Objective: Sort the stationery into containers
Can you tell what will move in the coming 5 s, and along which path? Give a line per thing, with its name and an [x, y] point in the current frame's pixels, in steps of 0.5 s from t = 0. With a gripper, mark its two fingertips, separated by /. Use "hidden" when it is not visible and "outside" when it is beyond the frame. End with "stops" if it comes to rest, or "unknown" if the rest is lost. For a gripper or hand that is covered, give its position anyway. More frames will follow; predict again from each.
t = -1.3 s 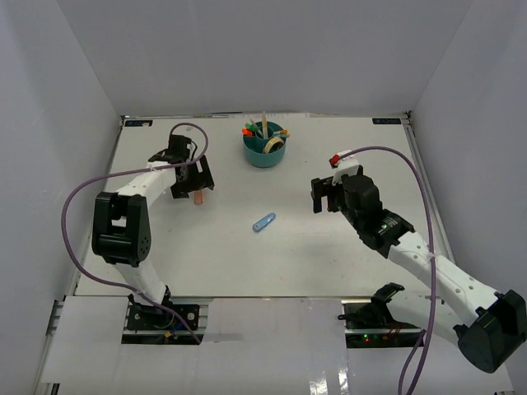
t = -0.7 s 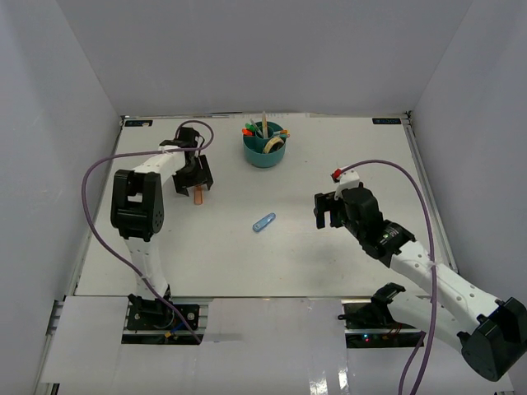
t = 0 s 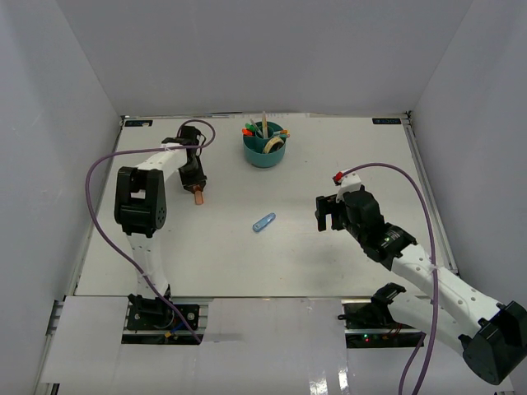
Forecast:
orange translucent cutter: [198, 194] [214, 173] [232, 148] [249, 124] [251, 134] [253, 141] hidden hidden hidden [257, 151] [257, 151]
robot's left gripper: [195, 192]/[201, 190] [202, 173]/[208, 172] [236, 126]/[242, 126] [246, 118]/[251, 119] [250, 127]/[255, 128] [251, 134]/[258, 135] [245, 138]/[264, 143] [245, 147]/[265, 155] [255, 196]/[274, 203] [261, 209]/[279, 218] [263, 216]/[276, 224]
robot's right gripper: [316, 212]/[342, 205] [316, 212]/[342, 205] [318, 215]/[343, 207] [319, 215]/[345, 208] [320, 217]/[345, 210] [320, 219]/[346, 211] stops

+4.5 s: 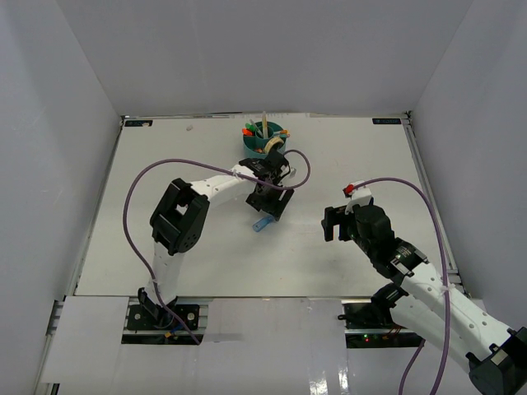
blue translucent cutter: [263, 222] [263, 222] [265, 216] [257, 169] [252, 133] [253, 127] [254, 134] [249, 139] [247, 143] stops
robot's left gripper: [261, 210]/[278, 220] [264, 216]/[276, 224] [265, 219]/[271, 222] [260, 166]/[266, 168] [246, 113]/[252, 115] [248, 120]/[254, 122] [249, 130]/[255, 131] [245, 132]/[260, 136] [227, 119]/[251, 123] [180, 189]/[207, 187] [169, 210]/[196, 206]
robot's right gripper: [322, 221]/[348, 214] [322, 222]/[348, 215] [322, 222]/[348, 215] [323, 222]/[348, 215] [323, 221]/[349, 214] [324, 221]/[350, 214] [324, 221]/[350, 214] [325, 221]/[351, 214] [336, 207]/[364, 204] [363, 196]/[394, 197] [373, 202]/[405, 205]

